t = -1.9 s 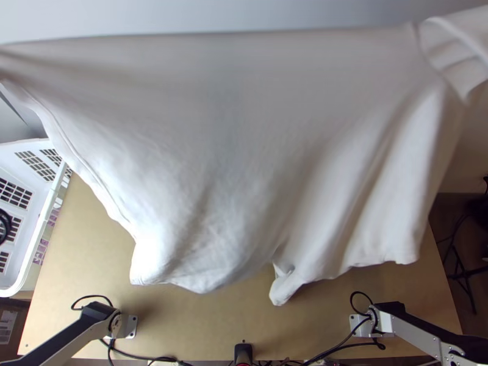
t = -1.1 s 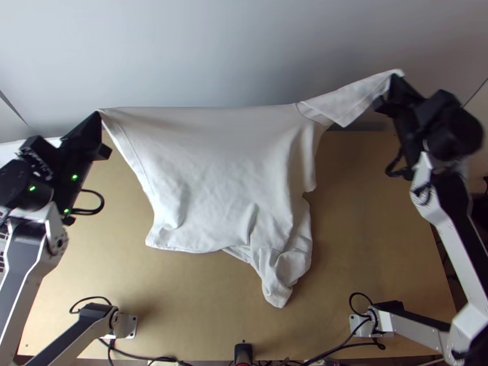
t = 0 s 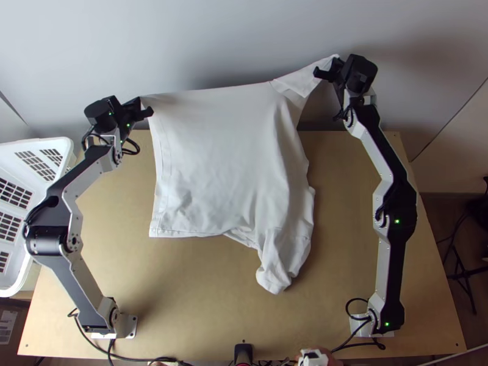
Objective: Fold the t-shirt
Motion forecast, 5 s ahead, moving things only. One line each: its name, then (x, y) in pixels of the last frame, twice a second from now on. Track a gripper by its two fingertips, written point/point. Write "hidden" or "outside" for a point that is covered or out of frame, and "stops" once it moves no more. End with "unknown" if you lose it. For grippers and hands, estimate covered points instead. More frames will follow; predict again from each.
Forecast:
white t-shirt: (238, 169) (240, 181) (240, 192) (242, 198) stops
robot's left gripper: (139, 97)/(139, 97) (143, 115)/(143, 115) (141, 132)/(141, 132) (150, 147)/(150, 147) (150, 153)/(150, 153) (150, 159)/(154, 159) (134, 172)/(154, 172) (143, 210)/(161, 216) (148, 228)/(165, 236) (147, 230)/(164, 239) (148, 226)/(163, 232)
robot's right gripper: (334, 57)/(334, 57) (314, 81)/(315, 81) (305, 116)/(306, 116) (303, 150)/(303, 150) (301, 181)/(302, 181) (301, 189)/(302, 189) (296, 190)/(320, 185) (284, 236)/(306, 225) (285, 263)/(305, 249) (285, 288)/(303, 271) (278, 283)/(294, 268)

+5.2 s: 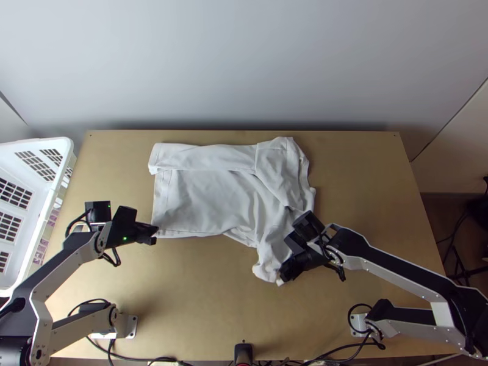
white t-shirt: (241, 199) (240, 196) (235, 187) (233, 179) (233, 176) (232, 174) stops
robot's left gripper: (156, 228)/(158, 229) (160, 226)/(160, 226) (155, 210)/(155, 210) (153, 180)/(153, 180) (151, 158)/(151, 158) (143, 154)/(143, 154) (147, 157)/(147, 157) (145, 156)/(150, 153) (131, 165)/(147, 155) (140, 171)/(154, 160) (157, 167)/(170, 157)
robot's right gripper: (279, 273)/(284, 268) (278, 262)/(278, 262) (287, 219)/(287, 219) (296, 175)/(296, 175) (296, 156)/(296, 156) (296, 153)/(296, 153) (296, 149)/(297, 149) (296, 148)/(299, 148) (295, 150)/(316, 151) (295, 173)/(318, 169) (296, 188)/(320, 182)

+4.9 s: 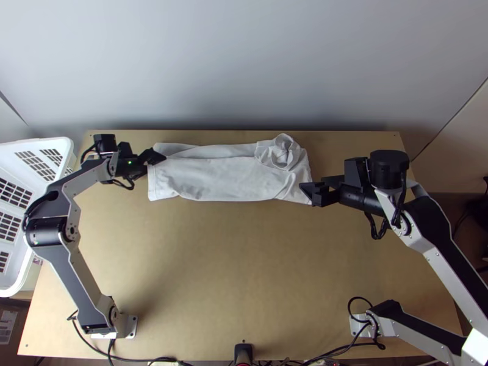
white t-shirt: (231, 172) (231, 170) (230, 169) (239, 168) (253, 169) (261, 169) (268, 168) (270, 169) (273, 168) stops
robot's left gripper: (153, 168)/(166, 158) (171, 161)/(172, 161) (161, 146)/(162, 145) (191, 137)/(191, 137) (223, 138)/(224, 138) (257, 142)/(258, 142) (284, 141)/(285, 140) (291, 148)/(309, 138) (303, 143)/(317, 126) (309, 145)/(327, 133) (266, 148)/(284, 142)
robot's right gripper: (296, 186)/(320, 180) (296, 195)/(320, 189) (297, 201)/(321, 196) (303, 213)/(326, 208) (306, 222)/(328, 217) (309, 228)/(331, 224) (311, 228)/(332, 225) (308, 230)/(329, 226) (304, 233)/(324, 228) (299, 237)/(319, 230) (297, 237)/(317, 231)

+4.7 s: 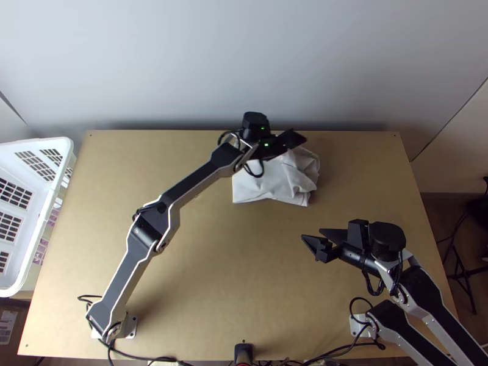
robot's left gripper: (289, 148)/(307, 139) (261, 147)/(280, 142) (272, 155)/(291, 149) (288, 156)/(305, 151) (300, 140)/(307, 137) (302, 151)/(302, 151) (303, 159)/(303, 159) (317, 176)/(317, 176) (313, 148)/(313, 148) (251, 109)/(251, 109) (169, 115)/(190, 109)
robot's right gripper: (299, 237)/(318, 230) (297, 237)/(317, 231) (297, 237)/(316, 231) (295, 239)/(315, 232) (291, 244)/(310, 235) (290, 245)/(309, 236) (289, 245)/(308, 237) (288, 246)/(307, 237) (292, 240)/(311, 233) (300, 214)/(321, 214) (296, 205)/(317, 209)

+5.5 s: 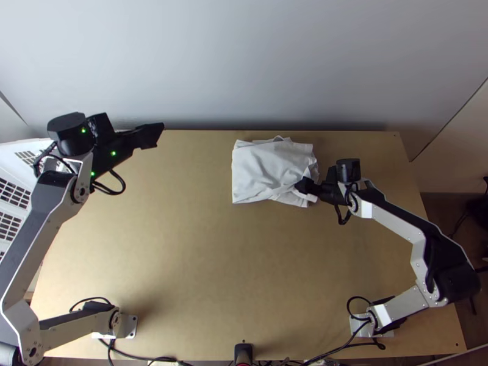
white t-shirt: (274, 172) (274, 171) (283, 167) (315, 161) (352, 159) (368, 158) (371, 158) stops
robot's left gripper: (144, 130)/(165, 124) (128, 135)/(149, 130) (113, 140)/(135, 134) (113, 148)/(134, 142) (113, 152)/(134, 146) (115, 153)/(135, 147) (114, 160)/(134, 153) (102, 165)/(123, 159) (99, 174)/(120, 169) (99, 175)/(120, 171) (102, 176)/(124, 173)
robot's right gripper: (294, 185)/(313, 193) (283, 185)/(299, 191) (299, 177)/(301, 177) (345, 158)/(347, 158) (384, 159)/(386, 160) (400, 160)/(402, 160) (395, 157)/(410, 162) (395, 178)/(420, 186) (355, 194)/(378, 202) (349, 187)/(371, 195) (361, 190)/(362, 190)

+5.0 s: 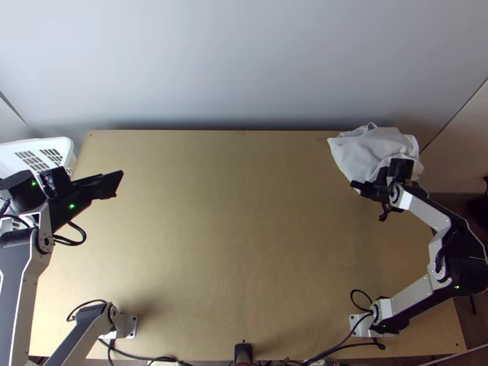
white t-shirt: (374, 157) (375, 160) (383, 166) (390, 173) (393, 175) (393, 175) (393, 175) (392, 175) (383, 167) stops
robot's left gripper: (102, 176)/(124, 173) (102, 176)/(123, 172) (108, 171)/(129, 168) (110, 168)/(131, 165) (109, 167)/(130, 164) (109, 167)/(129, 165) (104, 170)/(125, 167) (89, 168)/(111, 164) (85, 171)/(107, 165) (87, 169)/(109, 163) (96, 171)/(117, 166)
robot's right gripper: (361, 190)/(362, 190) (372, 203)/(372, 203) (407, 207)/(407, 207) (432, 212)/(432, 212) (422, 200)/(448, 207) (426, 180)/(427, 181) (399, 168)/(399, 168) (383, 170)/(383, 170) (368, 156)/(368, 156) (368, 152)/(368, 152) (368, 167)/(394, 168)

